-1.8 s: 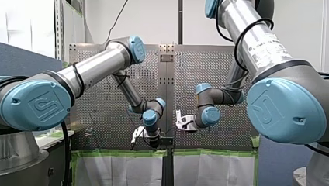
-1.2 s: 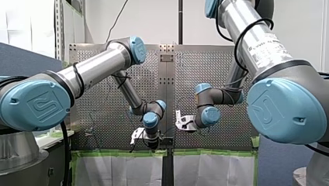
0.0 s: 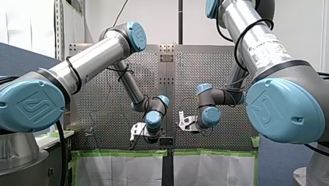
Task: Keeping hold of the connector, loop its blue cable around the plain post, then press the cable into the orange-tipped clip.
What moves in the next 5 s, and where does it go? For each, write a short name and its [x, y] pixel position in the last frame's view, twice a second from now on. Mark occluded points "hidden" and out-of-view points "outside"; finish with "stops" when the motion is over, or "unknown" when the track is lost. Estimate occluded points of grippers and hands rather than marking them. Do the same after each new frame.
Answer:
thin blue cable with connector: [138, 134] [139, 134] [141, 135] [143, 135] [145, 133] [147, 132] [150, 131] stops
robot's left gripper: [154, 140] [152, 143] [157, 144] [158, 139] [162, 130] [164, 126] [165, 125] [164, 132] [162, 128] [160, 127] [160, 126]
robot's right gripper: [194, 128] [197, 132] [199, 134] [202, 134] [207, 135] [211, 131] [216, 130] [218, 128] [220, 126] [220, 131] [220, 127]

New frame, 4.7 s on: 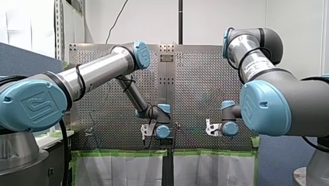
robot's left gripper: [160, 127] [161, 125] [161, 125] [163, 127] [167, 127] [173, 131] [173, 135] [178, 129] stops

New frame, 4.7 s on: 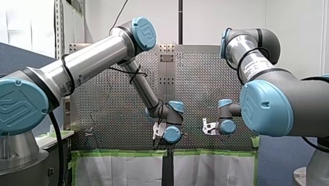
thin blue cable with connector: [152, 131] [152, 129] [152, 128] [151, 125] [150, 124] [149, 123] [148, 122] [147, 119] stops
robot's left gripper: [178, 130] [177, 127] [170, 116] [164, 110] [157, 105] [150, 101] [141, 97] [131, 106] stops
robot's right gripper: [216, 129] [216, 129] [216, 129] [216, 129] [216, 129] [216, 126] [214, 116] [206, 105] [207, 100] stops

